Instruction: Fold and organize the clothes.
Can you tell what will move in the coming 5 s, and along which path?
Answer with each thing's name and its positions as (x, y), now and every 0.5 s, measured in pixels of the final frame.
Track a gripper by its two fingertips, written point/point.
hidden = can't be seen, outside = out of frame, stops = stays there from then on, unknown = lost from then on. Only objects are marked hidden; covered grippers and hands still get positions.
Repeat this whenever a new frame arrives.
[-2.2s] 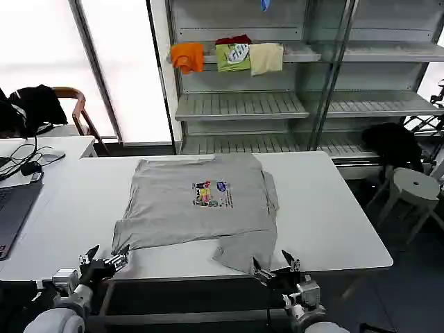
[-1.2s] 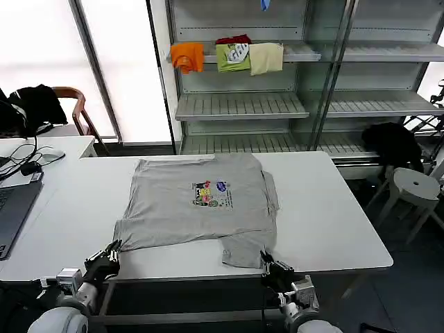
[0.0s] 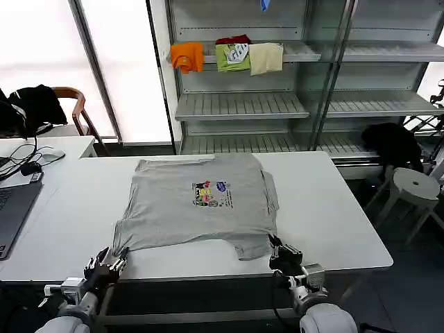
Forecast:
grey printed polo shirt: (202, 203) (202, 203) (202, 201) (202, 197) (201, 190) stops
robot's left gripper: (117, 248)/(118, 248) (120, 244)/(120, 244) (117, 227)/(117, 227) (121, 207)/(121, 207) (120, 190)/(120, 190) (123, 187)/(126, 186) (110, 186)/(132, 183) (112, 194)/(134, 193) (115, 207)/(137, 206) (117, 211)/(137, 210) (128, 213)/(128, 213)
robot's right gripper: (270, 232)/(270, 232) (274, 230)/(274, 230) (272, 222)/(272, 222) (268, 202)/(268, 202) (259, 177)/(259, 177) (245, 172)/(265, 168) (251, 165)/(271, 161) (251, 174)/(271, 171) (265, 195)/(285, 192) (273, 202)/(273, 202) (272, 203)/(272, 203)

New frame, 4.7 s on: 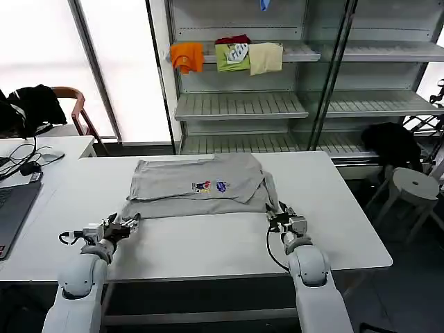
grey printed polo shirt: (201, 187) (201, 187) (203, 191) (204, 203) (202, 217) (201, 221) stops
robot's left gripper: (126, 212)/(131, 212) (130, 214)/(130, 214) (127, 215)/(127, 215) (121, 227)/(121, 227) (112, 247)/(112, 247) (93, 251)/(119, 251) (87, 217)/(113, 216) (117, 182)/(138, 182) (123, 181)/(143, 181) (123, 187)/(138, 187) (131, 189)/(131, 189)
robot's right gripper: (273, 202)/(273, 202) (272, 204)/(272, 204) (275, 208)/(275, 208) (279, 220)/(279, 220) (279, 239)/(279, 239) (274, 248)/(299, 243) (273, 208)/(298, 205) (247, 170)/(267, 167) (240, 173)/(257, 168) (240, 176)/(256, 171) (246, 176)/(246, 176)

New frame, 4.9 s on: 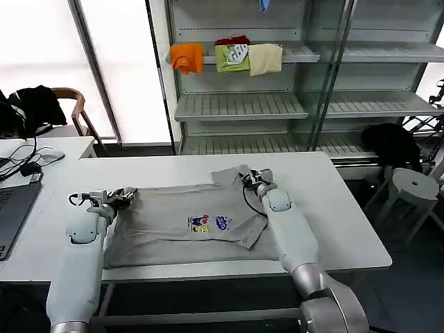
grey printed polo shirt: (198, 223) (197, 222) (195, 222) (194, 223) (194, 228) (194, 233) (194, 236) (194, 236) (194, 237) (195, 236) (189, 234)
robot's left gripper: (130, 189)/(130, 189) (134, 188)/(134, 188) (132, 178)/(132, 178) (125, 183)/(125, 183) (121, 198)/(121, 198) (115, 209)/(115, 209) (120, 216)/(120, 216) (106, 214)/(127, 216) (102, 224)/(125, 224) (121, 230)/(121, 230) (120, 228)/(120, 228)
robot's right gripper: (246, 176)/(246, 176) (245, 175)/(245, 175) (241, 161)/(241, 161) (236, 169)/(236, 169) (247, 190)/(247, 190) (252, 205)/(252, 205) (256, 213)/(256, 213) (253, 227)/(274, 218) (267, 205)/(291, 198) (272, 190)/(298, 185) (275, 187)/(301, 182)

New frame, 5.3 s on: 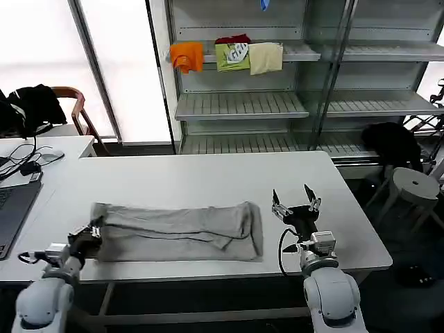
grey printed polo shirt: (178, 233) (112, 225) (121, 226) (141, 228) (142, 229) (142, 230) (142, 230) (142, 230) (143, 230) (143, 229) (133, 226)
robot's left gripper: (103, 217)/(103, 217) (31, 190)/(31, 190) (84, 190)/(84, 190) (152, 205)/(152, 205) (163, 209)/(185, 212) (180, 213)/(202, 215) (125, 205)/(149, 206) (96, 211)/(119, 211) (96, 220)/(119, 220) (115, 224)/(116, 224) (113, 222)/(114, 222)
robot's right gripper: (275, 187)/(302, 182) (274, 188)/(300, 184) (276, 192)/(302, 189) (278, 194)/(303, 190) (277, 196)/(302, 192) (279, 196)/(304, 193) (274, 196)/(299, 192) (275, 199)/(300, 195) (273, 199)/(297, 195) (276, 198)/(300, 195) (276, 197)/(301, 194)

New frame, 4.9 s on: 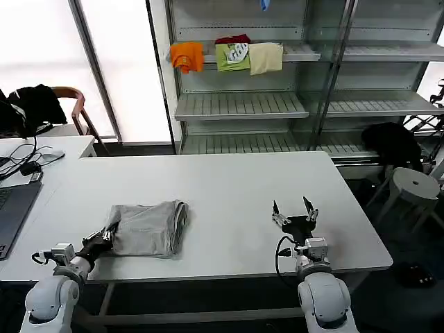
grey printed polo shirt: (142, 229) (95, 216) (40, 189) (94, 211) (154, 209) (182, 211) (189, 212) (190, 212) (195, 211) (207, 210) (218, 213)
robot's left gripper: (115, 223)/(116, 223) (70, 200)/(71, 200) (28, 161)/(29, 161) (113, 199)/(114, 199) (178, 195)/(180, 196) (208, 189)/(230, 196) (175, 175)/(199, 181) (131, 177)/(156, 181) (111, 183)/(137, 185) (111, 187)/(136, 188) (106, 189)/(132, 190)
robot's right gripper: (276, 198)/(301, 194) (276, 197)/(301, 194) (278, 200)/(303, 196) (285, 202)/(310, 200) (284, 201)/(309, 198) (272, 202)/(296, 198) (235, 204)/(257, 203) (224, 215)/(224, 215) (228, 206)/(228, 206) (239, 198)/(239, 198) (253, 204)/(275, 203)

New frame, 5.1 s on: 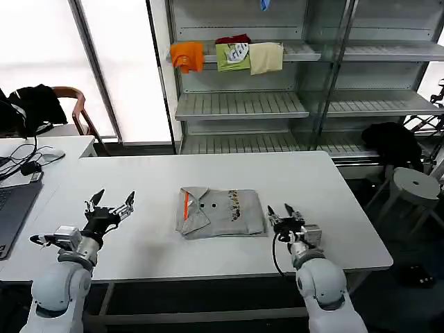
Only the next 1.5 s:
robot's right gripper: (260, 205)/(282, 203) (300, 198)/(325, 192) (305, 197)/(330, 190) (302, 198)/(326, 191)

